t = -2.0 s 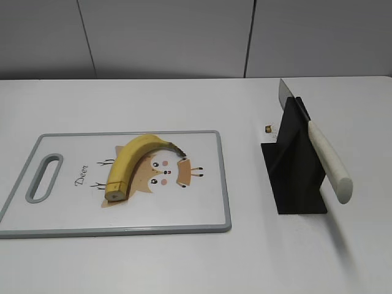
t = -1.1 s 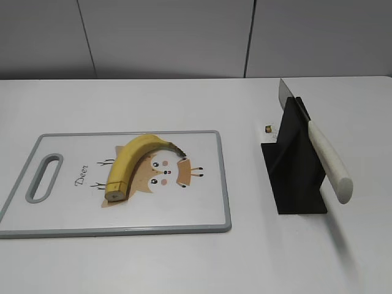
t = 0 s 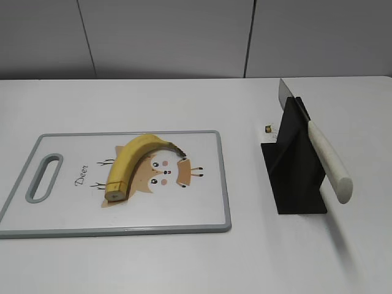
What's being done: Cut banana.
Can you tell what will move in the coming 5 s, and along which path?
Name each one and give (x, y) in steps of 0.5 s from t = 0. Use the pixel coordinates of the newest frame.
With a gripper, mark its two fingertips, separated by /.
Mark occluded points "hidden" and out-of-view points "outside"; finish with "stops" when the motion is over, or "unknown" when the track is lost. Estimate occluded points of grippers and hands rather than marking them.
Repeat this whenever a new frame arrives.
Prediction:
white-handled knife: (315, 138) (315, 138) (315, 138) (315, 138) (315, 138) (315, 138) (315, 138) (315, 138) (316, 139) (320, 131) (325, 118)
robot's right gripper: outside outside outside outside (343, 136)/(391, 130) (320, 161)/(361, 155) (311, 181)/(346, 175) (314, 180)/(340, 177) (322, 179)/(335, 178) (328, 170)/(341, 169) (335, 144)/(348, 143)

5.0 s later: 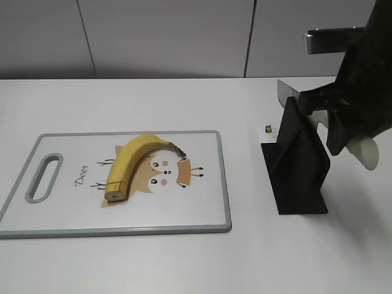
white-handled knife: (325, 121) (328, 77) (331, 50) (333, 29) (321, 17) (284, 25) (233, 38) (198, 59) (171, 78) (146, 96) (140, 94)
robot's left gripper: outside outside outside outside outside outside outside outside/(1, 64) (40, 52)/(38, 92) (63, 72)/(60, 108) (60, 82)/(58, 110)
robot's right gripper: (335, 148)/(348, 147) (336, 87)/(350, 86) (341, 63)/(354, 61) (342, 36)/(356, 34) (341, 32)/(354, 29) (319, 40)/(328, 34) (273, 46)/(278, 39) (234, 80)/(235, 72) (213, 102)/(212, 95) (205, 105)/(204, 98) (198, 104)/(197, 97)

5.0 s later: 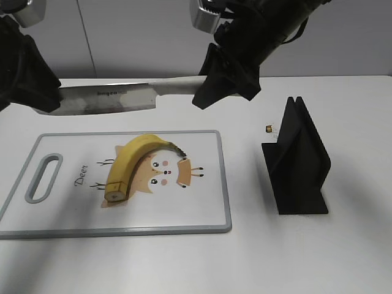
white-handled knife: (140, 94) (138, 94) (139, 99) (145, 128) (143, 145) (143, 156) (143, 159) (144, 162) (145, 165) (145, 171) (145, 171)
robot's left gripper: (60, 82)/(58, 110) (63, 90)/(61, 111) (65, 109)/(65, 109) (77, 142)/(77, 142) (77, 155)/(77, 155) (78, 170)/(78, 170) (80, 173)/(80, 173) (81, 175)/(81, 175) (83, 180)/(83, 181) (83, 190)/(83, 190) (83, 190)/(83, 191)
robot's right gripper: (198, 104)/(197, 97) (197, 104)/(196, 97) (202, 107)/(201, 100) (206, 141)/(205, 134) (203, 157)/(202, 150) (202, 164)/(201, 157) (201, 167)/(200, 159) (201, 167)/(200, 159) (201, 174)/(200, 167) (200, 178)/(200, 171) (200, 178)/(200, 171)

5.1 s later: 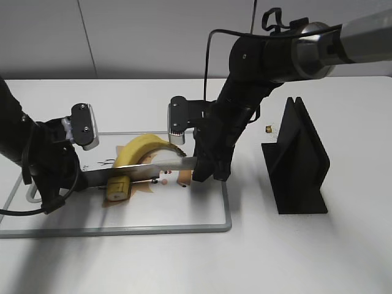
white-handled knife: (145, 171) (145, 169) (142, 160) (139, 145) (134, 120) (131, 88) (136, 77) (151, 56) (172, 36) (208, 15) (280, 38)
robot's left gripper: (83, 191)/(83, 191) (84, 189)/(84, 189) (80, 171)/(80, 172) (74, 156)/(74, 156) (62, 136)/(62, 136) (46, 96)/(46, 96) (44, 60)/(48, 91) (33, 27)/(46, 75) outside/(5, 32) outside outside
robot's right gripper: (200, 178)/(200, 171) (200, 175)/(199, 168) (198, 166)/(197, 159) (197, 154)/(196, 147) (197, 127)/(196, 119) (199, 100)/(197, 91) (201, 97)/(200, 89) (203, 95)/(203, 87) (212, 56)/(218, 51) (229, 37)/(238, 35) (303, 57)/(316, 55)

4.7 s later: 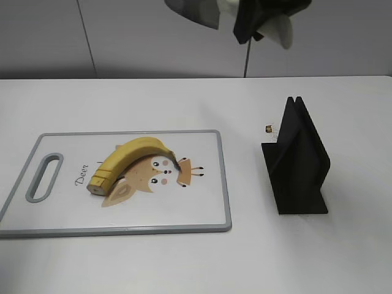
white-handled knife: (227, 13) (310, 52) (332, 73) (335, 87) (326, 102) (322, 117) (321, 130) (319, 142) stops
robot's right gripper: (243, 34)/(254, 33) (324, 76)/(338, 74) (361, 106)/(375, 106) (343, 104)/(356, 105) (332, 122)/(344, 122) (330, 143)/(343, 144) (328, 169)/(340, 170) (326, 175)/(349, 177) (314, 153)/(359, 153) (358, 130)/outside outside

